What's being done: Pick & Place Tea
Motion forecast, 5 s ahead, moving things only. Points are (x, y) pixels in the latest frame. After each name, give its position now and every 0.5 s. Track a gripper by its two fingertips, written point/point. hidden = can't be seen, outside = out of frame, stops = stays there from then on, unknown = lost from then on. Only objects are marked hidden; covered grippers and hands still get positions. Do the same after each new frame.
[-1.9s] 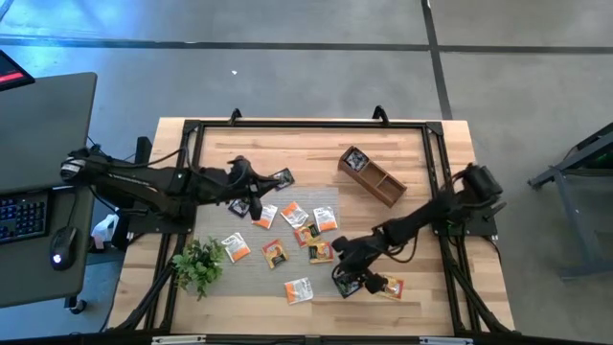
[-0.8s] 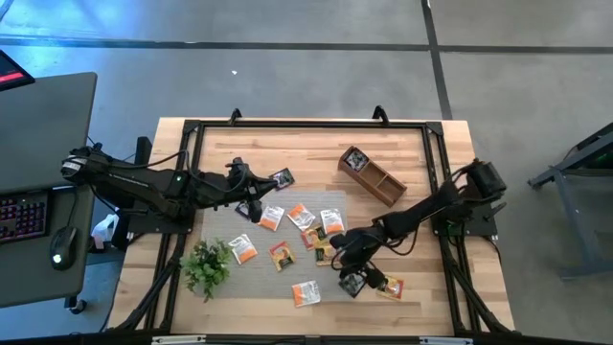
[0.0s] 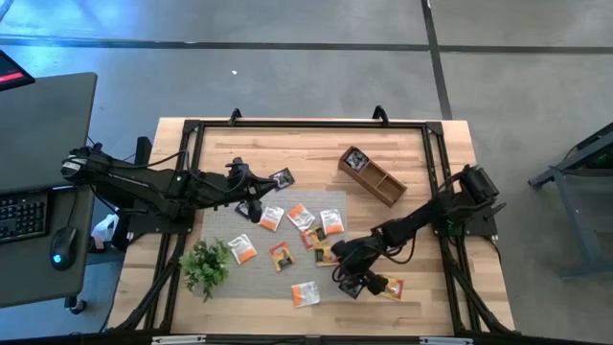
black tea packet: (351, 285) (351, 285) (355, 285) (357, 284) (359, 282) (358, 280) hidden (351, 159) hidden hidden (349, 158)
robot's right gripper: (349, 290)/(340, 280) (345, 280)/(345, 280) (345, 282)/(344, 281) (356, 276)/(349, 266) (363, 271)/(358, 264) (353, 273)/(353, 272) (345, 200)/(345, 200) (364, 156)/(364, 156) (356, 157)/(357, 157) (360, 167)/(363, 165) (364, 159)/(367, 157)

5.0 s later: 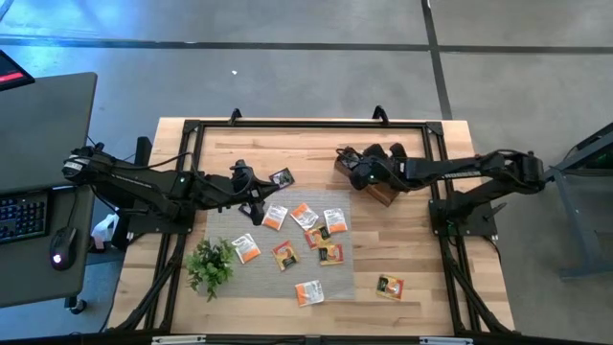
robot's right gripper: (364, 159)/(367, 157) (344, 160)/(344, 160) (359, 153)/(359, 153) (360, 159)/(360, 159) (359, 164)/(359, 164) (345, 166)/(345, 166) (354, 154)/(354, 154) (356, 159)/(356, 159) (350, 167)/(350, 167) (352, 165)/(352, 165) (350, 170)/(350, 170)

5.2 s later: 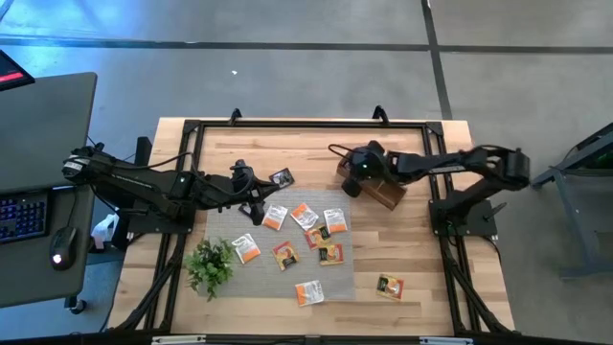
black tea packet: (282, 179) (282, 179) (282, 179) (282, 179) (282, 179) (282, 179) (282, 179) (281, 183) (282, 182) (281, 181) (292, 192)
robot's left gripper: (279, 185)/(279, 186) (281, 189)/(281, 190) (279, 176)/(279, 177) (268, 141)/(274, 147) (282, 160)/(287, 164) (281, 171)/(286, 175) (281, 173)/(281, 174) (283, 167)/(286, 170) (277, 173)/(282, 182) (278, 177)/(279, 177) (290, 190)/(290, 191)
robot's right gripper: (347, 167)/(347, 167) (339, 185)/(339, 185) (331, 199)/(330, 192) (335, 183)/(336, 173) (338, 178)/(340, 170) (341, 180)/(343, 172) stops

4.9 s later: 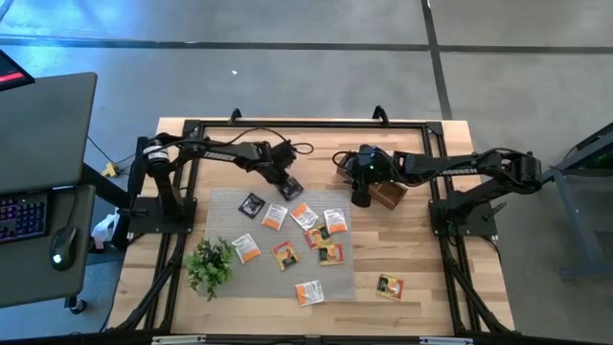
black tea packet: (290, 189) (300, 206) (304, 200) (305, 203) (305, 202) (306, 202) (314, 200) (318, 199) stops
white and orange tea packet: (304, 216) (306, 221) (307, 220) (310, 218) (313, 218) (313, 218) (315, 218) (319, 221) stops
robot's left gripper: (286, 183)/(286, 184) (295, 199)/(295, 199) (301, 194)/(301, 194) (301, 197)/(301, 197) (305, 197)/(305, 197) (300, 205)/(300, 205) (300, 210)/(300, 210) (316, 211)/(316, 211) (314, 210)/(314, 210) (307, 216)/(307, 216) (312, 208)/(312, 208)
robot's right gripper: (344, 182)/(345, 174) (344, 182)/(345, 174) (333, 193)/(333, 185) (315, 199)/(315, 192) (315, 201)/(316, 195) (316, 202)/(317, 196) (317, 201)/(319, 196) stops

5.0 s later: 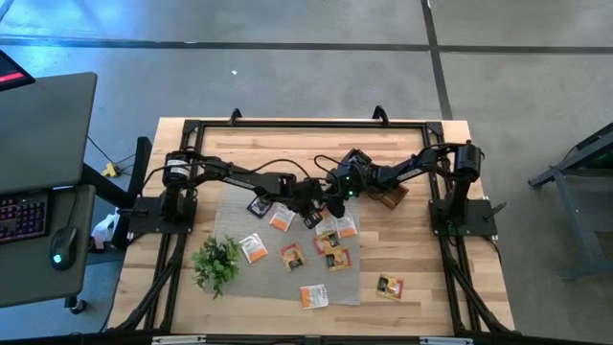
black tea packet: (320, 199) (327, 181) (345, 167) hidden hidden hidden hidden hidden hidden hidden hidden
small green plant: (216, 264) (216, 263) (217, 261) (218, 261) (218, 261) (218, 261) (218, 261) (221, 258) (225, 255) stops
robot's left gripper: (312, 208)/(312, 208) (310, 208)/(310, 208) (312, 206)/(312, 206) (312, 205)/(312, 205) (312, 205)/(312, 205) (298, 190)/(298, 190) (261, 195)/(261, 195) (258, 211)/(258, 211) (263, 211)/(263, 211) (255, 211)/(255, 211) (257, 209)/(257, 209)
robot's right gripper: (321, 202)/(322, 198) (322, 190)/(322, 190) (361, 156)/(361, 156) (358, 166)/(358, 165) (356, 168)/(358, 164) (360, 160)/(364, 153) (351, 180)/(353, 173) (332, 193)/(333, 186) (302, 196)/(303, 191) (290, 199)/(291, 194) (291, 197)/(293, 193)

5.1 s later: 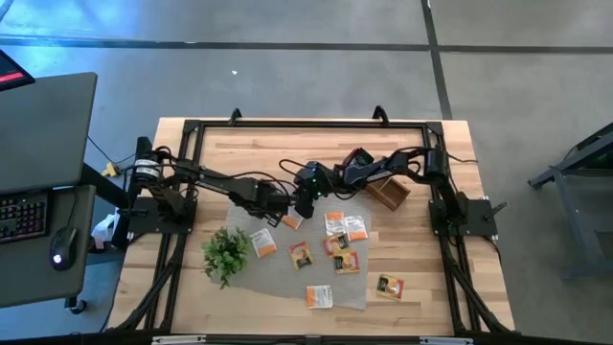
small green plant: (226, 254) (223, 264) stops
robot's left gripper: (260, 208)/(260, 208) (251, 218)/(251, 218) (253, 214)/(253, 214) (255, 213)/(255, 213) (267, 210)/(267, 210) (278, 203)/(278, 203) (279, 203)/(279, 203) (282, 201)/(282, 201) (272, 203)/(272, 203) (282, 203)/(282, 203) (287, 202)/(287, 202)

